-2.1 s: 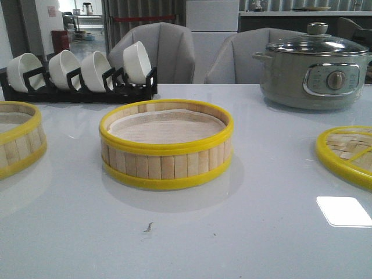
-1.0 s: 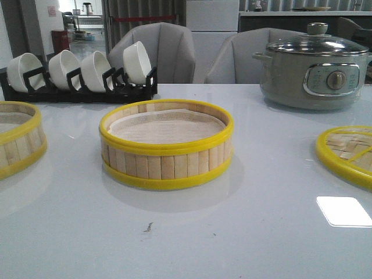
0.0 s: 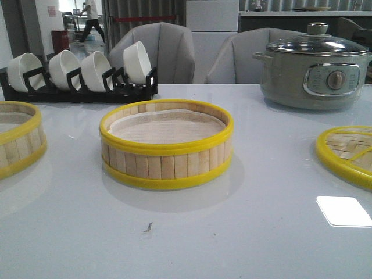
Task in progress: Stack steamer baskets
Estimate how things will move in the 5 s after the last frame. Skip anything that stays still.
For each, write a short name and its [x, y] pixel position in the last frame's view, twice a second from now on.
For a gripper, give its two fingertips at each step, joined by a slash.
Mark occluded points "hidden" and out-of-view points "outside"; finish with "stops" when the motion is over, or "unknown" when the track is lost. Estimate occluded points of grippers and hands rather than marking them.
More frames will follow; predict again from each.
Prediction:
left gripper: outside outside outside outside outside outside outside outside outside [0, 73]/[13, 76] [4, 93]/[27, 97]

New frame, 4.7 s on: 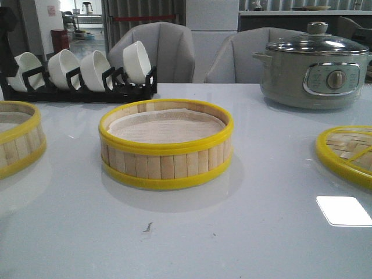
bamboo steamer basket: [16, 139] [16, 139] [19, 137] [49, 119] [136, 81] [173, 105] [166, 108] stops
left gripper: [0, 73]/[13, 76] [7, 107]/[36, 112] [23, 129]/[59, 134] [83, 101]/[97, 104] [185, 66]/[201, 69] [227, 104]/[243, 108] [220, 110]/[234, 115] [218, 110]/[233, 115] [220, 85]/[234, 89] [224, 42]/[238, 47] outside

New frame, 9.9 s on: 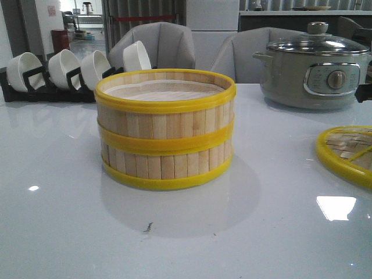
woven yellow-rimmed steamer lid: [352, 155] [339, 118] [327, 81] [234, 37] [169, 74] [165, 77] stops
right gripper: outside outside [323, 51]/[341, 50] outside [162, 52]/[177, 51] [156, 57]/[172, 56] [157, 58]/[173, 56] [157, 58]/[174, 57] [151, 40]/[179, 37] [151, 14]/[180, 12] outside

